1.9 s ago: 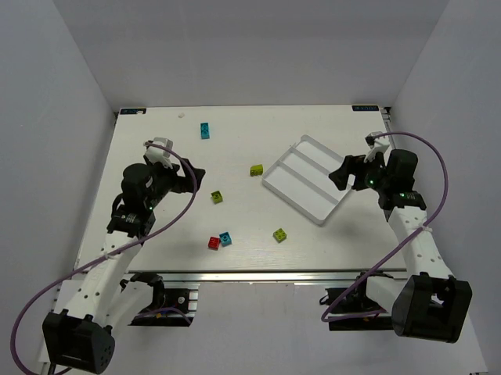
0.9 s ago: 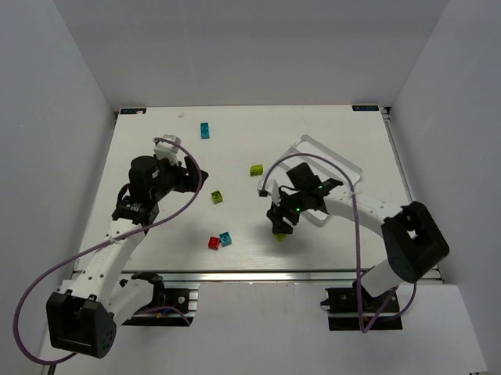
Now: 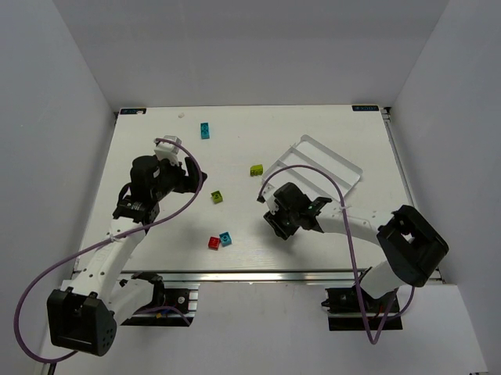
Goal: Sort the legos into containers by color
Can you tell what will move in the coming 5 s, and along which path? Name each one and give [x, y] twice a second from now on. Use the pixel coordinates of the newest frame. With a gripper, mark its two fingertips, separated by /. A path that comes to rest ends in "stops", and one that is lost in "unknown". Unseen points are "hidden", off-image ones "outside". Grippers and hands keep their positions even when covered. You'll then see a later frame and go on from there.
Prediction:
small lime green brick: [217, 197] [217, 197] [217, 197] [217, 197] [211, 189] [191, 164] [178, 147] hidden hidden [189, 151] [236, 166]
left gripper: [197, 191]/[207, 174] [204, 192]/[215, 180] [208, 195]/[223, 188] [207, 197]/[230, 193] [205, 198]/[234, 194] [208, 196]/[236, 192] [201, 185]/[232, 179] [172, 166]/[203, 151] [170, 158]/[193, 145] [181, 156]/[197, 146] [229, 167]/[242, 162]
right gripper: [286, 238]/[276, 232] [284, 224]/[273, 216] [296, 202]/[288, 195] [303, 192]/[296, 184] [308, 189]/[300, 180] [314, 188]/[303, 177] [317, 187]/[305, 175] [318, 188]/[305, 177] [319, 188]/[306, 177] [321, 187]/[307, 176] [325, 187]/[312, 176]

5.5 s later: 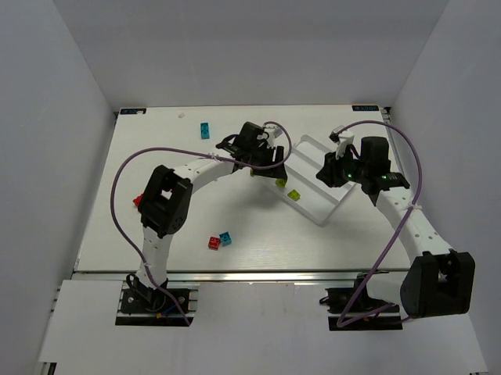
larger lime green brick: [256, 170] [256, 170] [256, 170] [256, 170] [256, 169] [257, 169] [258, 161] [265, 163] [272, 176] [274, 181] hidden
left gripper: [276, 178]/[287, 179] [257, 166]/[273, 165] [238, 166]/[272, 152] [241, 175]/[272, 155] [244, 177]/[271, 159] [249, 174]/[266, 162] [248, 165]/[267, 156] [255, 165]/[273, 160] [262, 170]/[282, 168] [254, 162]/[271, 160] [190, 195]/[210, 190]
right gripper: [330, 187]/[316, 176] [331, 187]/[317, 177] [332, 187]/[318, 177] [334, 187]/[319, 176] [336, 187]/[321, 176] [337, 186]/[322, 175] [337, 186]/[322, 175] [337, 186]/[322, 175] [335, 191]/[317, 180] [325, 205]/[304, 198] [267, 234]/[259, 221]

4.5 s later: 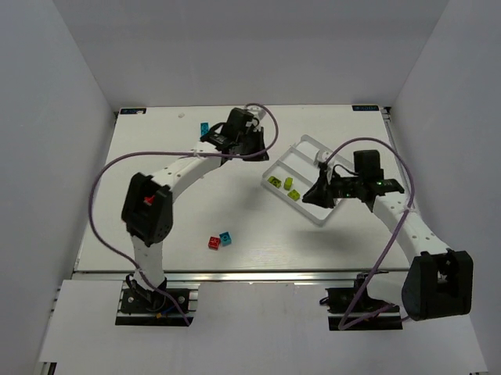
small teal brick: [225, 239] [225, 239] [225, 239] [225, 237] hidden hidden [320, 175] [322, 179] hidden [323, 180] [323, 180]
long teal brick: [204, 130] [204, 130] [204, 130] [204, 130] [204, 130] hidden hidden hidden hidden [221, 135] [277, 146]
left gripper: [252, 160]/[268, 159] [184, 199]/[204, 193] [158, 206]/[180, 194] [156, 206]/[175, 196] [183, 201]/[203, 196] [201, 180]/[224, 177] [202, 153]/[226, 149] [202, 143]/[226, 140] [203, 139]/[223, 136] [212, 140]/[226, 138] [271, 152]/[279, 147]
right gripper: [324, 207]/[302, 200] [261, 237]/[254, 223] [239, 247]/[230, 230] [230, 242]/[222, 232] [277, 203]/[267, 194] [313, 185]/[305, 177] [321, 185]/[312, 176] [328, 187]/[312, 171] [328, 190]/[310, 174] [334, 188]/[316, 172] [344, 183]/[332, 167]

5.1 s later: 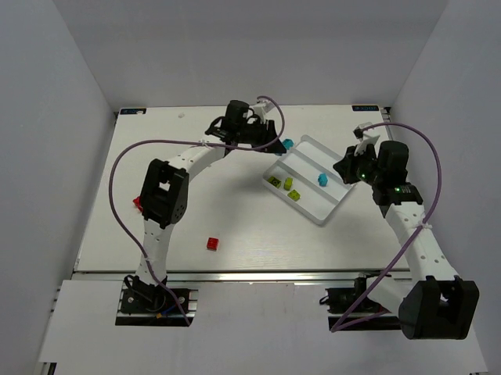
long teal brick: [285, 147] [296, 155] [301, 165] [305, 168] [305, 168] [305, 168] [305, 168] [305, 168] hidden [305, 168] [305, 168]
small red brick: [212, 244] [212, 244] [212, 244] [212, 244] [212, 244] [212, 244] hidden [214, 238] [252, 185] hidden hidden
left gripper: [279, 153]/[286, 148] [290, 160]/[299, 157] [290, 166]/[304, 162] [281, 155]/[295, 152] [187, 183]/[205, 174] [146, 222]/[165, 206] [130, 218]/[146, 207] [132, 221]/[149, 211] [151, 215]/[172, 201] [152, 209]/[176, 193] [131, 216]/[165, 190]
right gripper: [345, 183]/[333, 166] [355, 181]/[344, 163] [355, 182]/[344, 164] [342, 195]/[323, 179] [270, 242]/[263, 218] [232, 245]/[225, 231] [218, 256]/[205, 245] [219, 243]/[208, 235] [272, 189]/[262, 179] [321, 171]/[315, 165] [329, 164]/[323, 159]

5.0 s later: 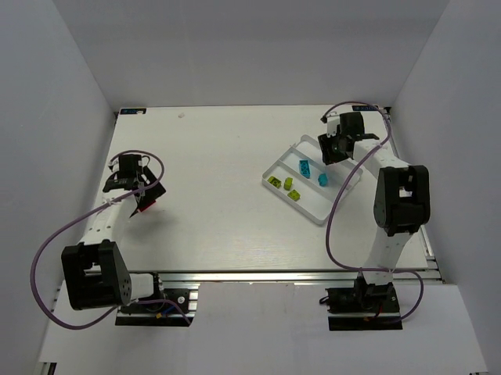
long red brick: hidden [142, 198] [142, 198] [142, 198] [142, 198] [142, 198] [142, 198] [151, 191] [192, 171] [238, 170] [253, 171]
long red brick: [146, 204] [146, 204] [146, 204] [146, 204] [146, 204] [146, 204] [146, 203] [154, 196] [195, 177] [242, 175] [256, 177]
left gripper: [132, 216]/[165, 191] [124, 210]/[150, 186] [118, 202]/[152, 180] [130, 207]/[158, 188] [132, 206]/[155, 190] [132, 205]/[156, 190] [132, 203]/[154, 189] [140, 195]/[160, 182] [181, 176]/[201, 164] [228, 174]/[247, 162] [244, 176]/[263, 164]
right gripper: [329, 164]/[323, 159] [333, 159]/[316, 148] [299, 192]/[306, 175] [296, 194]/[303, 178] [295, 196]/[301, 179] [293, 197]/[299, 180] [292, 197]/[298, 180] [290, 200]/[296, 183] [276, 207]/[274, 195] [267, 201]/[252, 195] [265, 193]/[251, 184]

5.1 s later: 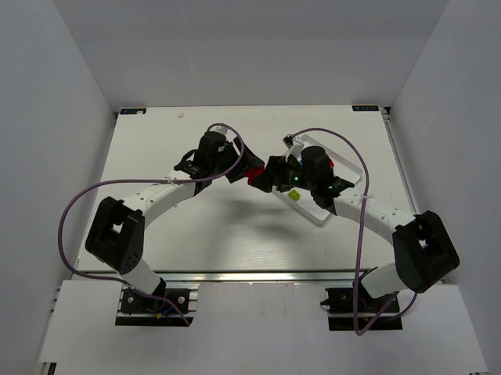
long red brick: [254, 171] [256, 171] [256, 171] [256, 171] [256, 170] [256, 170] [256, 169] [257, 168] [257, 167] [255, 163] [254, 160]
long red brick: [258, 177] [259, 178] [259, 178] [259, 178] [259, 177] [259, 177] [259, 176] [260, 175] [260, 175] [263, 178] [266, 182]
left gripper: [245, 176]/[264, 164] [246, 176]/[266, 165] [247, 177]/[266, 165] [247, 177]/[266, 165] [247, 175]/[266, 164] [247, 175]/[266, 163] [247, 174]/[266, 162] [247, 173]/[267, 161] [246, 172]/[267, 160] [245, 169]/[265, 157] [244, 165]/[263, 154]
right gripper: [265, 192]/[251, 183] [267, 188]/[256, 179] [267, 187]/[257, 177] [268, 186]/[257, 177] [268, 188]/[256, 178] [268, 188]/[255, 179] [268, 187]/[256, 178] [269, 186]/[257, 176] [270, 185]/[257, 175] [272, 188]/[260, 179] [275, 192]/[263, 182]

